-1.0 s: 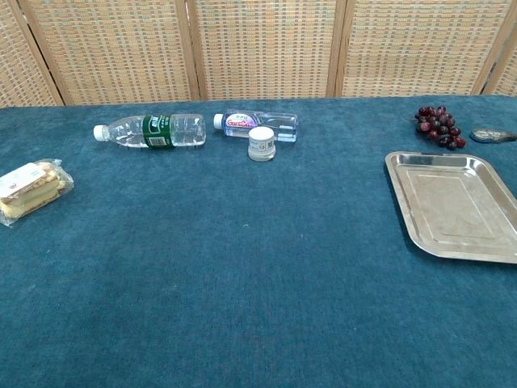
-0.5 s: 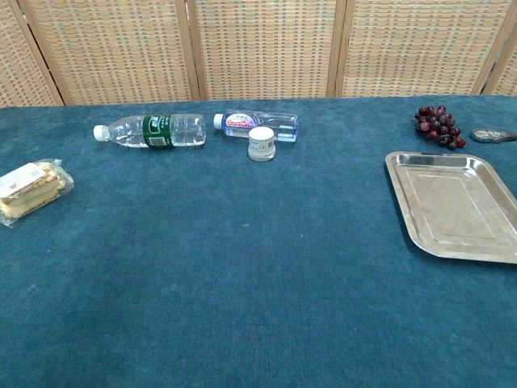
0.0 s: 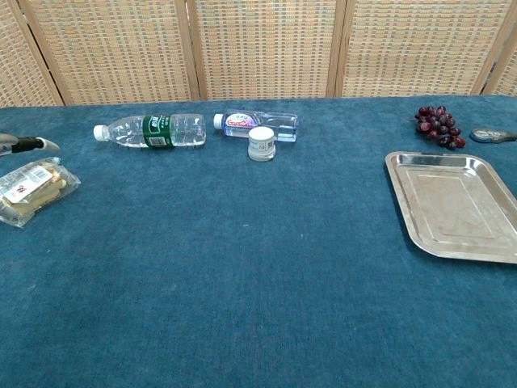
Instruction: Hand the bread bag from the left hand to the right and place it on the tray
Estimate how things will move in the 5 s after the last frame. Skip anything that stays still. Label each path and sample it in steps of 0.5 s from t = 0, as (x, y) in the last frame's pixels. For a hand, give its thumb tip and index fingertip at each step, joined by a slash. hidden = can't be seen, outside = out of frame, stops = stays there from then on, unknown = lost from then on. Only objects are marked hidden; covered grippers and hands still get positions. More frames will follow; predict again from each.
bread in clear plastic bag: (34, 191) (52, 179) (153, 172) (290, 205) (326, 235) (326, 235) (326, 235) (326, 234) (392, 141) (439, 174) (445, 189)
left hand: (11, 212)/(59, 149) (53, 199)/(79, 152) (154, 193)/(186, 143) (266, 205)/(315, 141) (269, 196)/(329, 116) outside outside outside outside outside outside
right hand: outside outside outside outside outside (461, 238)/(376, 141) (345, 268)/(271, 192) (330, 253)/(290, 211) (392, 160)/(359, 119) (439, 187)/(403, 147) (459, 185)/(403, 125)

